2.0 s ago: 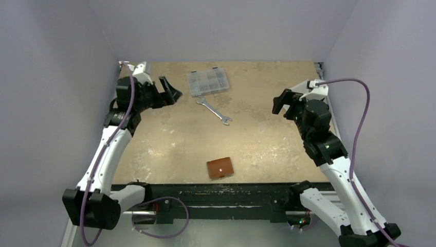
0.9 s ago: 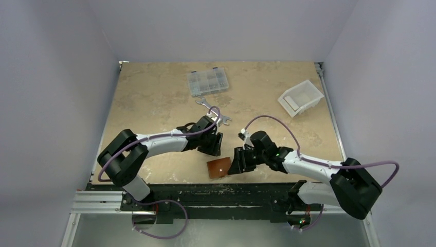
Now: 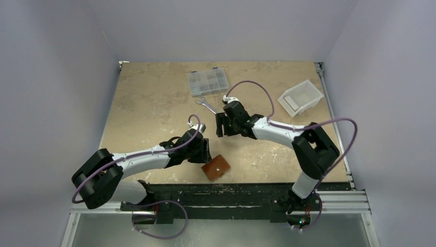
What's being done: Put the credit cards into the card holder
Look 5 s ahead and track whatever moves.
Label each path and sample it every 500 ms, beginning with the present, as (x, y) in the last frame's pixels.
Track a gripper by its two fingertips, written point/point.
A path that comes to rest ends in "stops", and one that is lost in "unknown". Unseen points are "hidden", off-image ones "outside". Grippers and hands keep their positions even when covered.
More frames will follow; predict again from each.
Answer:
brown leather card holder: (216, 167) (216, 167) (217, 159) (216, 158) (216, 157) stops
robot's left gripper: (203, 158)/(211, 158) (205, 160)/(212, 161) (207, 162)/(212, 162) (209, 159)/(214, 159) (213, 148)/(215, 147) (212, 150)/(213, 150) (210, 148)/(211, 148) (210, 148)/(211, 148) (207, 149)/(210, 148) (204, 151)/(220, 151) (206, 149)/(221, 146)
robot's right gripper: (218, 133)/(230, 131) (228, 173)/(237, 172) (219, 156)/(224, 157) (221, 145)/(231, 143) (219, 150)/(225, 146) (214, 154)/(221, 149) (215, 149)/(218, 147) (219, 144)/(219, 144) (228, 145)/(228, 145) (225, 142)/(225, 142) (226, 140)/(226, 140)

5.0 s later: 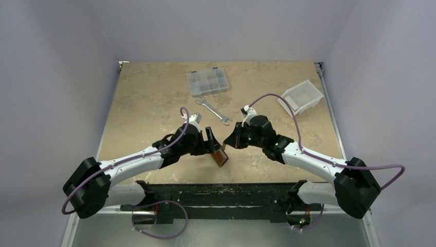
robot's left gripper: (206, 148)/(221, 146) (206, 149)/(218, 148) (204, 151)/(212, 150) (206, 151)/(207, 151) (205, 152)/(206, 152) (205, 152)/(206, 152) (206, 153)/(207, 153) (194, 154)/(205, 152) (191, 154)/(206, 151) (195, 157)/(205, 154) (197, 157)/(203, 156)
robot's right gripper: (226, 140)/(226, 140) (226, 140)/(226, 140) (235, 143)/(236, 143) (224, 147)/(235, 144) (220, 154)/(227, 152) (220, 156)/(227, 155) (208, 155)/(214, 154) (213, 153)/(221, 151) (219, 156)/(229, 154) (220, 157)/(230, 155) (218, 158)/(224, 156)

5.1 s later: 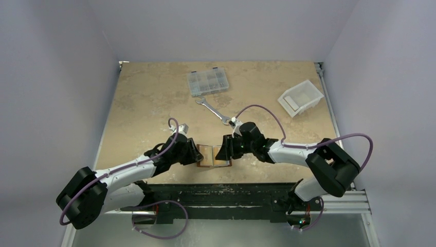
robot's right gripper: (216, 158)/(222, 156) (222, 157)/(231, 156) (221, 160)/(228, 158) (220, 160)/(227, 159) (218, 160)/(224, 159) (213, 158)/(219, 157) (210, 160)/(216, 158) (205, 160)/(213, 157) (206, 159)/(215, 156) (217, 160)/(228, 157) (216, 162)/(226, 159)

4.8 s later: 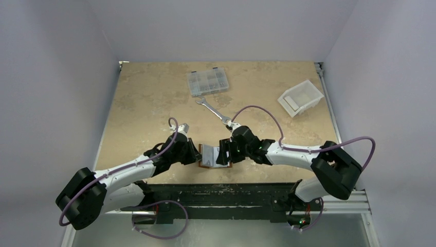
robot's left gripper: (201, 157)/(202, 156) (201, 157)/(202, 156) (200, 157)/(203, 156) (192, 146)/(203, 144) (214, 153)/(215, 153) (214, 158)/(214, 158) (213, 159)/(214, 159) (212, 159)/(212, 159) (203, 156)/(207, 155) (190, 147)/(198, 145) (199, 156)/(203, 155)
robot's right gripper: (217, 161)/(228, 159) (214, 161)/(224, 159) (210, 160)/(219, 158) (219, 160)/(226, 158) (228, 159)/(229, 159) (228, 161)/(229, 161) (226, 159)/(229, 159) (220, 159)/(228, 157) (214, 157)/(223, 154) (205, 159)/(217, 153) (219, 152)/(223, 151)

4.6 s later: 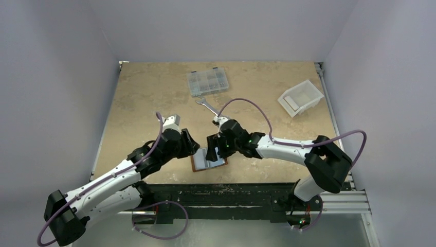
robot's left gripper: (191, 147)/(199, 145) (199, 157)/(203, 156) (196, 154)/(207, 153) (208, 123)/(222, 125) (215, 129)/(228, 135) stops
robot's right gripper: (207, 157)/(218, 153) (219, 152)/(222, 151) (221, 141)/(229, 139) (267, 88)/(285, 87) (285, 95)/(302, 91) (281, 101)/(296, 96) (281, 104)/(296, 100) (280, 106)/(293, 102) (281, 102)/(293, 99) (284, 101)/(290, 100) (286, 101)/(288, 100)

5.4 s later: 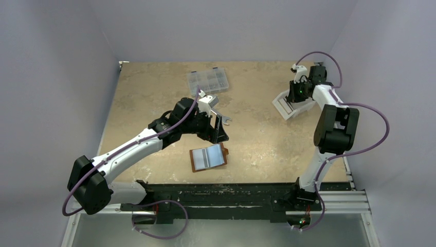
black credit card: (288, 104) hidden hidden hidden hidden (286, 103) (284, 102) (289, 100) hidden (228, 146) (214, 156)
robot's left gripper: (216, 132)/(228, 138) (215, 133)/(228, 139) (215, 132)/(227, 138) (215, 133)/(227, 139) (215, 133)/(228, 139) (216, 133)/(228, 139) (216, 133)/(228, 139) (216, 133)/(228, 140) (207, 136)/(219, 139) (198, 158)/(203, 157) (197, 157)/(199, 156)
robot's right gripper: (288, 100)/(288, 100) (288, 100)/(289, 100) (281, 99)/(290, 97) (277, 104)/(291, 102) (275, 107)/(288, 105) (277, 104)/(286, 103) (280, 102)/(283, 101) (286, 100)/(286, 100) (265, 88)/(265, 88) (225, 146)/(225, 146) (212, 153)/(212, 153)

